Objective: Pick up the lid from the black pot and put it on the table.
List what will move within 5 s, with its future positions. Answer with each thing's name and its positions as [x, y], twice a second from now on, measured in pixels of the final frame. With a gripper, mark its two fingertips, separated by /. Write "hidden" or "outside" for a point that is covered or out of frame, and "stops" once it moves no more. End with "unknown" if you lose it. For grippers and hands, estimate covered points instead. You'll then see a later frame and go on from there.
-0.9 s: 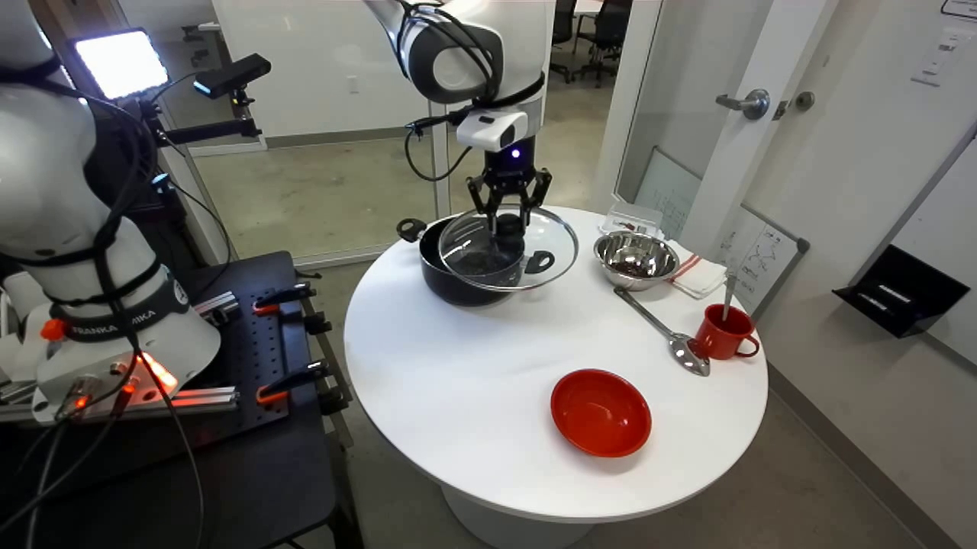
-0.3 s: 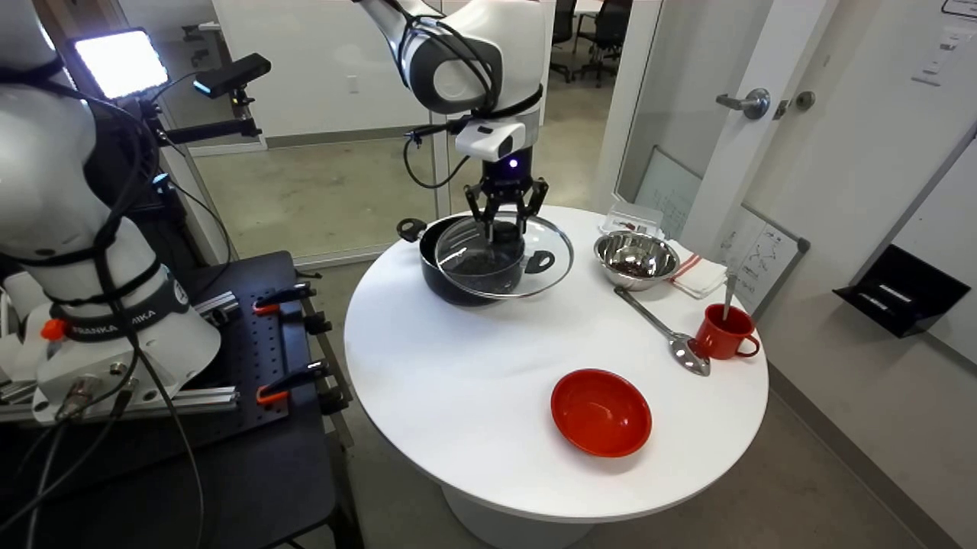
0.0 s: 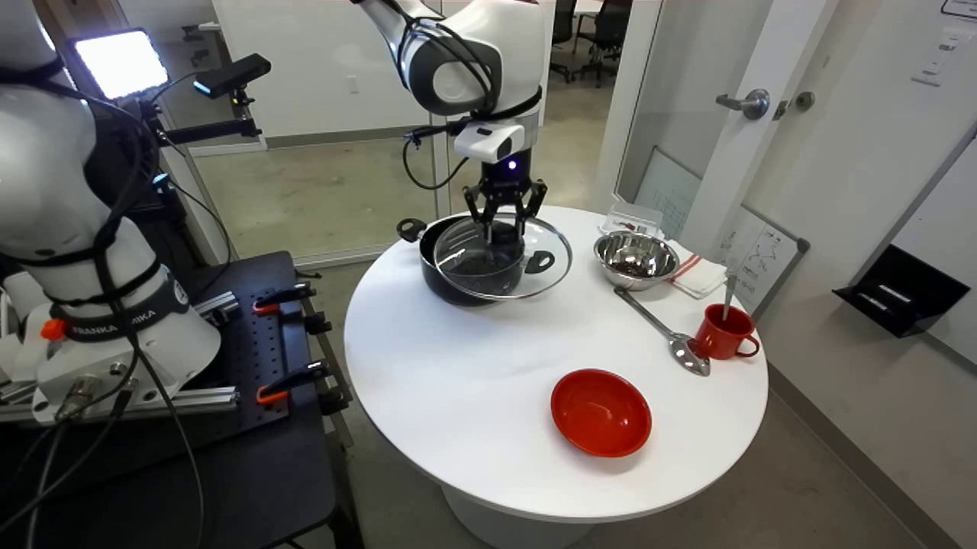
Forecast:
glass lid with black knob: [502, 255] [514, 303] [504, 300] [491, 316] [482, 333] [477, 344] [477, 346] [480, 348] [483, 350] stops
gripper: [492, 241]/[518, 237] [502, 287]/[531, 289] [494, 283]/[522, 285] [480, 295]/[507, 299] [474, 315]/[500, 321] [468, 327]/[494, 333] [471, 328]/[496, 333] [472, 332]/[496, 337] [476, 334]/[500, 339] stops

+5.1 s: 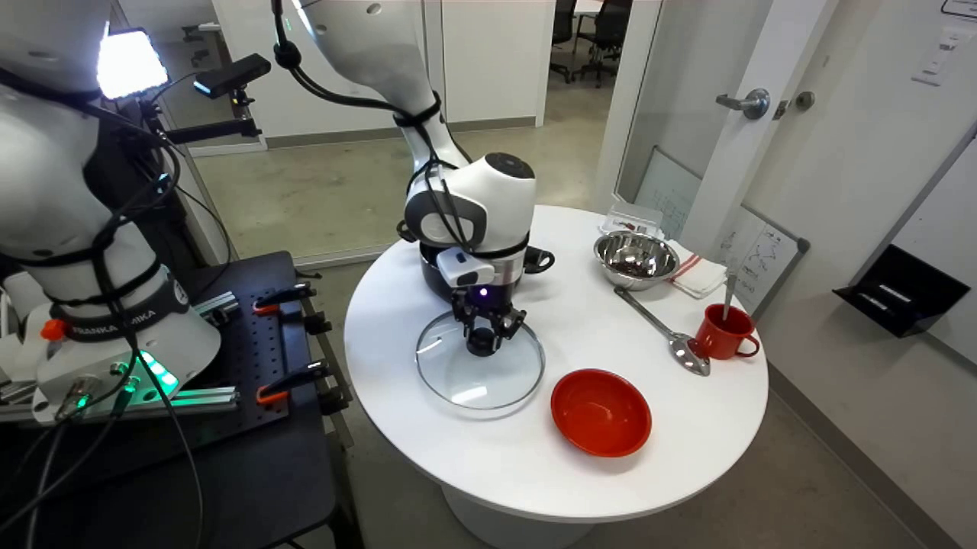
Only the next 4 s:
gripper: [472, 339]/[495, 347] [468, 344]/[490, 353] [466, 345]/[488, 354] [460, 336]/[499, 353] [462, 305]/[504, 319] [441, 243]/[487, 254] [430, 197]/[478, 204] stops

